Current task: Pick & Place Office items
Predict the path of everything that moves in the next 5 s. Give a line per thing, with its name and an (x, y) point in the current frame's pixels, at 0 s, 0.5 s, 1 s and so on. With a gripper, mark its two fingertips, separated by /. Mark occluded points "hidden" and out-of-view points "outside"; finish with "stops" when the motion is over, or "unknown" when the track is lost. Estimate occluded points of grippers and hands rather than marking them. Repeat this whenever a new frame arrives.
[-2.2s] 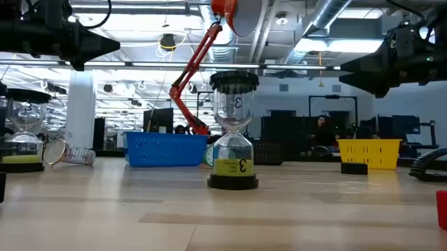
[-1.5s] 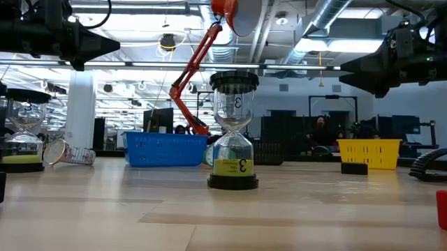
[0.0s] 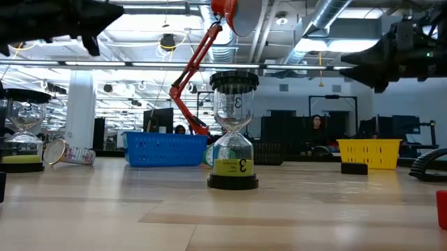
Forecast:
gold watch with patterned strap: (69, 153) (69, 153) (69, 153) (69, 153) (69, 153) (81, 137) (114, 102) (151, 97) (156, 146) hidden hidden
blue plastic basket: (165, 149) (165, 149) (163, 149) (159, 147) (155, 146) (153, 149) stops
robot's left gripper: (126, 10)/(126, 10) (154, 20)/(154, 20) (133, 90)/(137, 86) (82, 142)/(88, 142) (80, 157)/(86, 155) (79, 161)/(79, 161) (129, 97)/(129, 97) (175, 88)/(176, 88) (167, 142)/(168, 142) (165, 142)/(169, 143) (174, 119)/(179, 119)
robot's right gripper: (340, 60)/(339, 71) (342, 45)/(341, 58) (341, 53)/(340, 65) (341, 54)/(340, 66) (341, 58)/(340, 69) (341, 59)/(339, 70) (341, 59)/(339, 70) (341, 58)/(340, 69) (341, 59)/(340, 69) (341, 56)/(340, 67) (341, 55)/(340, 66)

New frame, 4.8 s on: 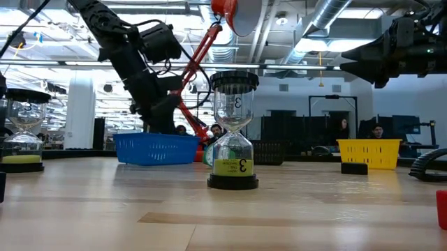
hourglass with yellow sand: (233, 130) (233, 130) (233, 130) (233, 130) (233, 130) (233, 130) (233, 130) (234, 131) (235, 131) (240, 125) (245, 96)
robot's left gripper: (170, 136)/(175, 137) (189, 75)/(193, 72) (204, 35)/(205, 28) (205, 3)/outside (225, 5)/outside (249, 15)/outside (278, 57)/(267, 31) (262, 94)/(253, 75) (255, 107)/(245, 92) (256, 104)/(248, 91) (260, 64)/(264, 53)
robot's right gripper: (341, 56)/(340, 67) (342, 54)/(339, 66) (346, 46)/(336, 60) (355, 43)/(339, 58) (353, 58)/(336, 69) stops

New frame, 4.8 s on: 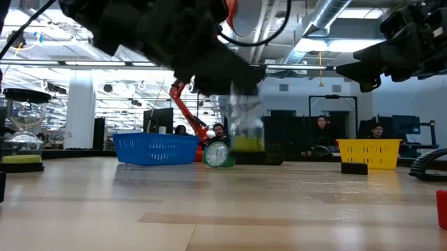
hourglass with yellow sand: (246, 115) (244, 66) (241, 87) (239, 109) (236, 130) (237, 137) stops
robot's left gripper: (262, 91)/(262, 80) (244, 52)/(251, 44) (240, 87)/(248, 83) (239, 113)/(247, 111) (238, 117)/(246, 116) (234, 125)/(243, 124) (233, 126)/(243, 124) (234, 96)/(244, 91) (234, 50)/(242, 41) (228, 38)/(231, 26) (228, 38)/(232, 26)
robot's right gripper: (352, 57)/(337, 70) (352, 57)/(337, 70) (352, 57)/(336, 70) (352, 57)/(337, 70) (352, 57)/(337, 70) (352, 58)/(337, 71) (352, 58)/(337, 71) (352, 59)/(337, 72) (354, 66)/(337, 76) stops

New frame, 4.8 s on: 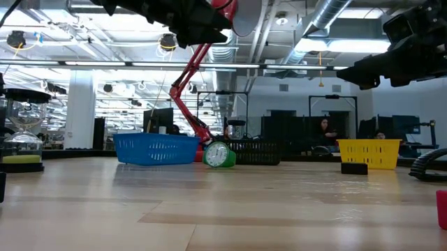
small black block: (354, 168) (354, 168) (354, 168) (354, 168) (354, 168) (354, 168) (354, 168) (356, 168) (355, 168) (356, 144) (355, 112)
robot's right gripper: (354, 67)/(337, 75) (352, 69)/(336, 76) (336, 54)/(327, 60) (333, 82)/(316, 83) (387, 151)/(352, 148) (379, 155)/(344, 153) (377, 160)/(342, 156) (379, 173)/(342, 167) (365, 172)/(345, 168) (359, 141)/(344, 137) (350, 114)/(348, 112)

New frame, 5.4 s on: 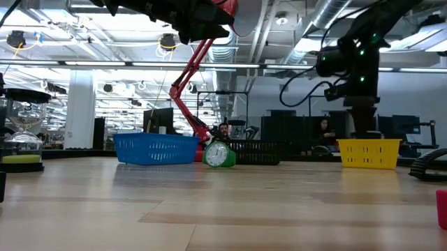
small black block: (366, 135) (365, 158) hidden hidden hidden hidden hidden hidden hidden hidden hidden
green wristwatch: (219, 155) (219, 155) (219, 155) (219, 155) (219, 155) (219, 155) (219, 155) (219, 155) (219, 155) (219, 155) (205, 157)
robot's left gripper: (229, 33)/(234, 22) (230, 33)/(234, 22) (230, 33)/(234, 22) (230, 33)/(234, 22) (229, 33)/(234, 21) (230, 33)/(234, 21) (230, 31)/(234, 18) (235, 22)/(236, 5) (243, 94)/(248, 86) (230, 154)/(234, 150) (195, 150)/(192, 142)
robot's right gripper: (359, 137)/(360, 135) (367, 158)/(367, 156) (373, 153)/(374, 151) (354, 109)/(355, 111) (317, 56)/(313, 60) (318, 42)/(310, 47) (339, 62)/(330, 68) (335, 64)/(326, 68) (334, 64)/(325, 68) (331, 80)/(323, 84) (326, 98)/(318, 101)

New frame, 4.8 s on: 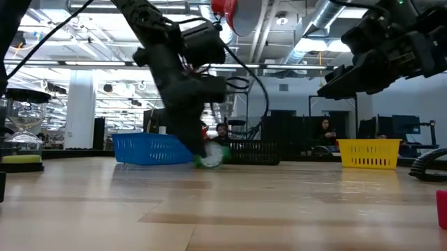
green wristwatch: (212, 155) (195, 158) (188, 158) (174, 130) (160, 102) (147, 117) hidden hidden hidden hidden hidden
robot's left gripper: (203, 162)/(203, 158) (200, 135)/(199, 127) (184, 169)/(179, 171) (193, 140)/(193, 140) (171, 78)/(171, 78) (153, 125)/(153, 125) (158, 133)/(159, 134) (156, 134)/(160, 134) (161, 124)/(167, 124) (192, 68)/(196, 64) (197, 61)/(200, 57)
robot's right gripper: (327, 91)/(319, 94) (323, 96)/(315, 99) (321, 94)/(314, 97) (321, 94)/(313, 97) (321, 94)/(313, 97) (321, 94)/(313, 97) (321, 94)/(313, 97) (321, 94)/(313, 97) (321, 94)/(313, 97) (320, 91)/(312, 96) (308, 102)/(304, 106)

